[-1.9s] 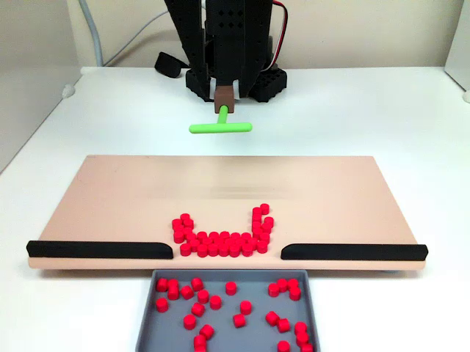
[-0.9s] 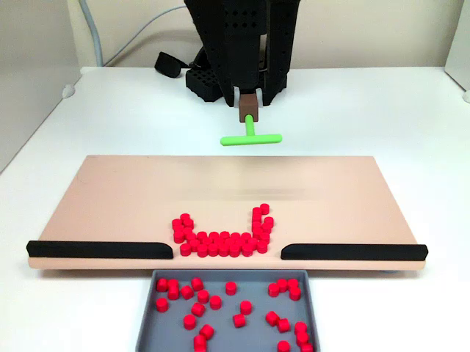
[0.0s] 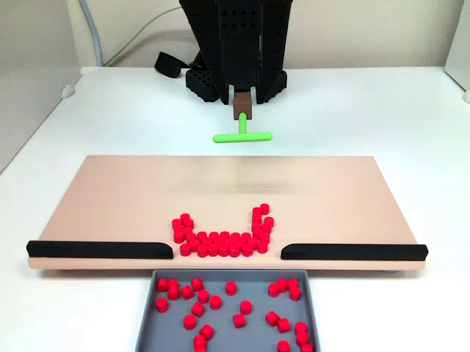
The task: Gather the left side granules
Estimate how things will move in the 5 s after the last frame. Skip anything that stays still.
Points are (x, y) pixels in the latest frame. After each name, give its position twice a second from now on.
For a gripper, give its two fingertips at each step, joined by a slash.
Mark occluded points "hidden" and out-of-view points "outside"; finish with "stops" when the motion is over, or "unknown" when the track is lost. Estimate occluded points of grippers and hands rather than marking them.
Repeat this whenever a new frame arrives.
green T-shaped pusher with brown grip: (242, 121) (239, 125) (235, 129) (247, 129) (262, 137) (279, 145) (297, 153) (309, 164) (313, 170) (318, 175) (322, 184)
gripper: (253, 106)/(242, 106) (252, 106)/(241, 106) (251, 114)/(241, 113) (268, 114)/(258, 112) (303, 115)/(294, 113) (300, 135)/(294, 131) (337, 143)/(331, 138) (354, 159)/(349, 154) (353, 165)/(348, 159) (355, 172)/(351, 166) (359, 180)/(354, 174)

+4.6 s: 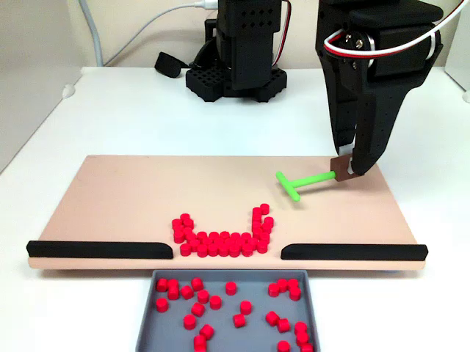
green T-shaped pusher with brown grip: (319, 177) (322, 186) (319, 192) (317, 199) (316, 206) (309, 207) (303, 208) (296, 209) (289, 211) (280, 209) (274, 208)
red cylindrical granule: (264, 209) (264, 209) (264, 209) (264, 209) (264, 209) (263, 209) (256, 208) (250, 208) (242, 208) (234, 208) (228, 208)
red cylindrical granule: (257, 213) (257, 213) (257, 213) (257, 213) (257, 213) (257, 213) (254, 213) (251, 213) (243, 214) (235, 214) (229, 213)
red cylindrical granule: (256, 219) (256, 219) (256, 219) (256, 219) (256, 219) (256, 219) (253, 219) (250, 219) (244, 220) (237, 220) (231, 219)
red cylindrical granule: (269, 222) (269, 222) (269, 222) (269, 222) (269, 222) (268, 222) (261, 223) (255, 224) (247, 225) (238, 225) (232, 225)
red cylindrical granule: (256, 227) (256, 227) (256, 227) (256, 227) (256, 227) (256, 227) (253, 228) (249, 229) (244, 231) stops
red cylindrical granule: (266, 228) (266, 228) (266, 228) (266, 228) (266, 228) (265, 228) (262, 229) (259, 231) (252, 233) stops
gripper: (358, 174)/(354, 168) (360, 183)/(356, 177) (358, 196)/(354, 190) (353, 200)/(349, 193) (355, 208)/(351, 201) (348, 211)/(345, 204) (340, 213)/(337, 206) (332, 214)/(329, 207) (323, 217)/(320, 210) (313, 213)/(311, 206) (305, 214)/(302, 207)

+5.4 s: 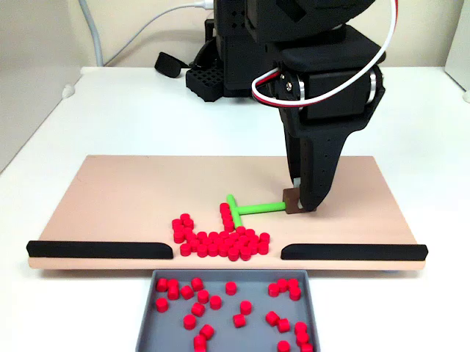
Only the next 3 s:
green T-shaped pusher with brown grip: (270, 208) (300, 193) (260, 140) (242, 103) (251, 94) (243, 101) (238, 105)
gripper: (304, 214)/(301, 207) (336, 197)/(332, 190) (343, 120)/(335, 117) (248, 87)/(238, 86) (262, 80)/(252, 80) (246, 83)/(236, 83) (246, 90)/(237, 90)

